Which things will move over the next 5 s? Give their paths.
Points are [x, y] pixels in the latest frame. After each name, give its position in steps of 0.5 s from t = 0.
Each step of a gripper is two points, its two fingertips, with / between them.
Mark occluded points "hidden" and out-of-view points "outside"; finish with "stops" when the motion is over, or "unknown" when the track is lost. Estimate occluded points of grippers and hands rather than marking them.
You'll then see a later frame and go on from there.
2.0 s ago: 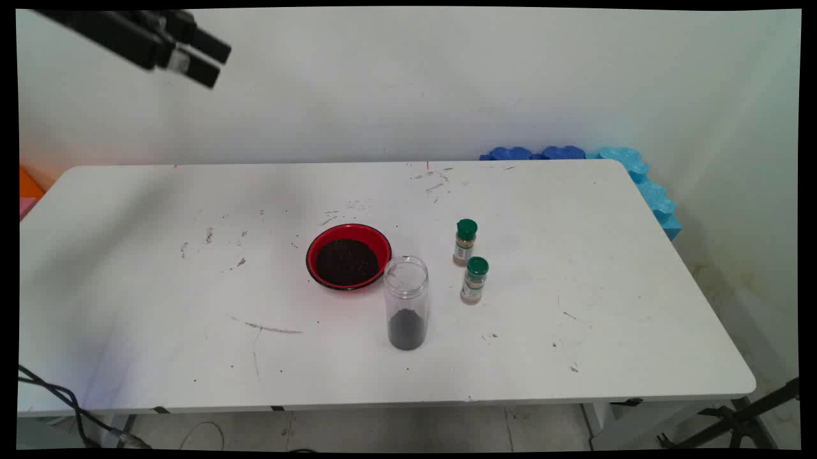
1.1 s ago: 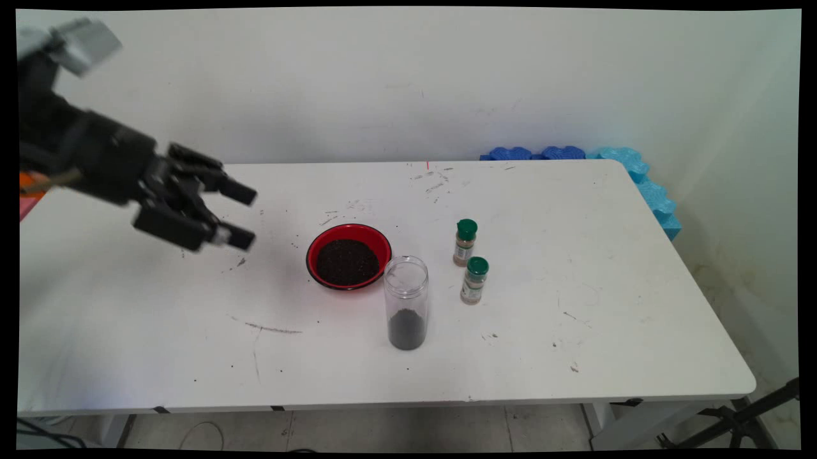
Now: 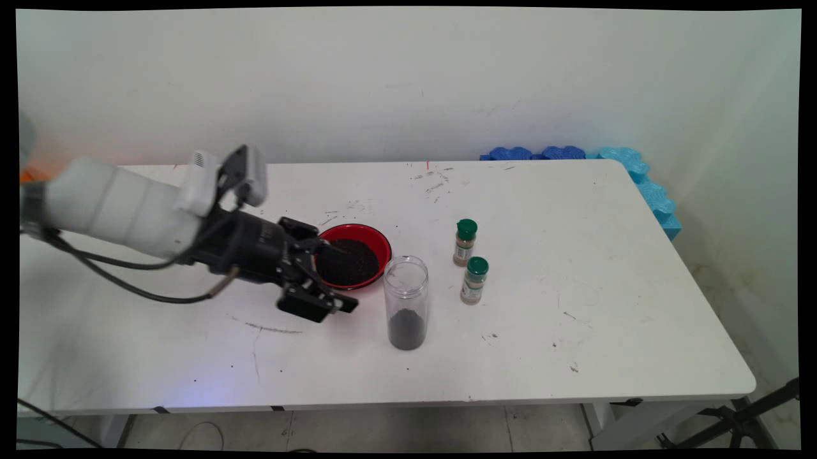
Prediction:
clear plastic jar: [407, 303] [407, 303] [407, 303] [408, 299] [408, 295] [394, 266] [376, 234] [362, 225] [354, 226] [353, 231] [356, 241]
black two-finger gripper: [356, 306]/[345, 252] [387, 314]/[375, 263] [408, 319]/[397, 273] [416, 315]/[404, 273] [423, 310]/[411, 274] [409, 281]/[399, 248] [392, 248]/[384, 217] [377, 237]/[369, 208] [369, 232]/[362, 211] [369, 229]/[361, 223] [373, 229]/[356, 235]

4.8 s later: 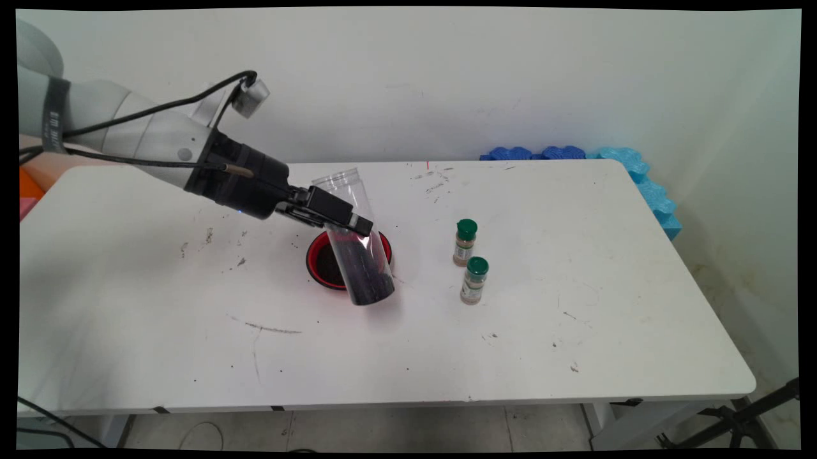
clear plastic jar: [354, 237] [361, 247] [368, 255] [381, 239] [386, 226] [386, 213] [388, 198] [390, 186] [391, 175] [391, 165] [391, 154]
black two-finger gripper: [371, 229]/[359, 231] [375, 228]/[352, 242] [382, 227]/[347, 254] [388, 213]/[352, 250] [388, 200]/[357, 242] [387, 189]/[364, 236] [389, 176]/[386, 221] [388, 167]/[388, 211] [386, 159]/[391, 201] [386, 151]/[392, 191] [385, 144]/[393, 180]

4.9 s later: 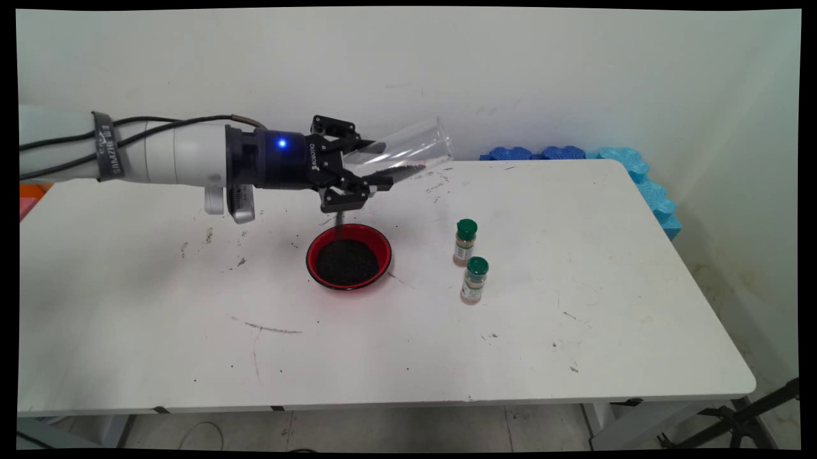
clear plastic jar: [391, 157] [391, 147] [392, 138] [392, 128] [396, 113] [397, 101] [396, 93] [397, 103] [397, 122] [401, 144] [396, 156]
black two-finger gripper: [386, 145]/[393, 182] [385, 138]/[394, 174] [384, 132]/[394, 166] [384, 124]/[395, 158] [383, 111]/[397, 145] [382, 101]/[396, 134] [380, 93]/[394, 126] [385, 96]/[394, 137] [392, 98]/[392, 150] [398, 110]/[388, 158] [398, 127]/[384, 163]

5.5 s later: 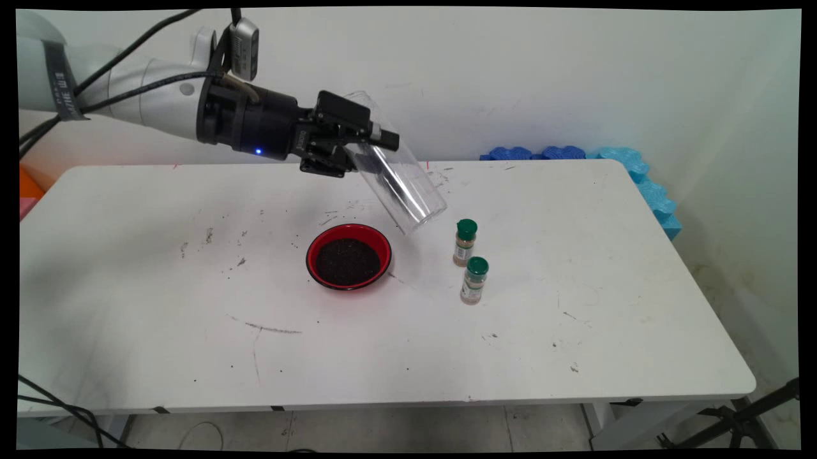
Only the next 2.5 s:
clear plastic jar: [391, 166] [386, 177] [377, 207] [377, 238] [378, 270] [378, 291]
black two-finger gripper: [398, 143]/[380, 167] [397, 163]/[380, 175] [389, 201]/[380, 199] [389, 241]/[381, 221] [389, 281]/[381, 244] [389, 307]/[382, 259]

